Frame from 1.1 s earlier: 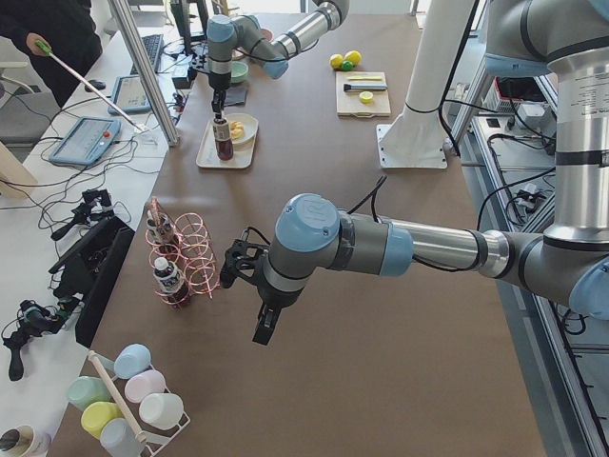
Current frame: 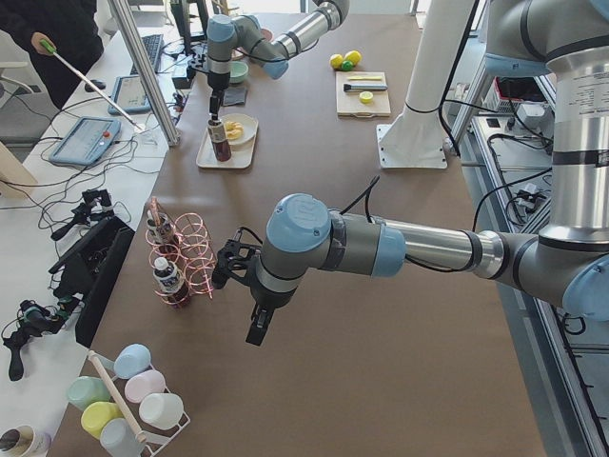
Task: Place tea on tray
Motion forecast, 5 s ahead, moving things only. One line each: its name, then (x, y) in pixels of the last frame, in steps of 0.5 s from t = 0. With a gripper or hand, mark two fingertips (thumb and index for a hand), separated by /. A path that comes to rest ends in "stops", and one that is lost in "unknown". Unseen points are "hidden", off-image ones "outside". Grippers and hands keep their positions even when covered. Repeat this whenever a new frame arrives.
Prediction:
human hand: (53, 46)/(50, 52) (53, 45)/(50, 51) (53, 44)/(50, 51) (53, 43)/(50, 50) (53, 43)/(50, 50) (51, 40)/(50, 48) (49, 37)/(50, 47) stops
robot's left gripper: (253, 337)/(266, 298) (258, 343)/(270, 303) (273, 357)/(281, 314) (289, 370)/(294, 327) (289, 357)/(295, 314) (283, 348)/(291, 307) (270, 348)/(281, 311) (255, 317)/(266, 282) (259, 316)/(269, 281) (268, 328)/(276, 292) (274, 335)/(281, 298)
robot's right gripper: (212, 116)/(216, 103) (222, 85)/(228, 72) (250, 46)/(251, 33) (279, 20)/(278, 8) (299, 8)/outside (307, 7)/outside (314, 7)/outside (306, 8)/(306, 0) (298, 6)/outside (296, 13)/(297, 5) (294, 14)/(295, 7)

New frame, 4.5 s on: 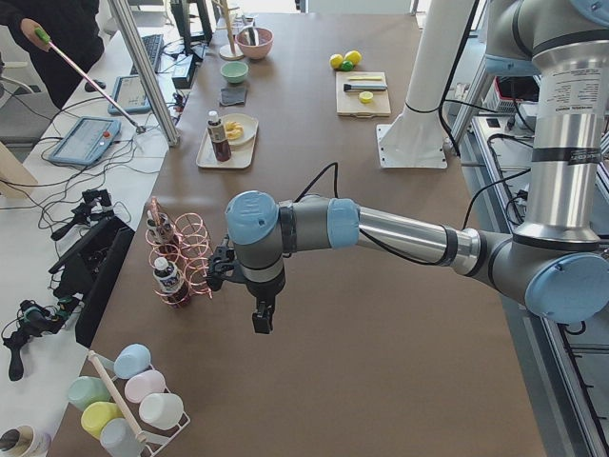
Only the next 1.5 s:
robot's left gripper: (268, 328)/(276, 292) (275, 335)/(281, 298) (277, 333)/(284, 297) (281, 334)/(288, 300)

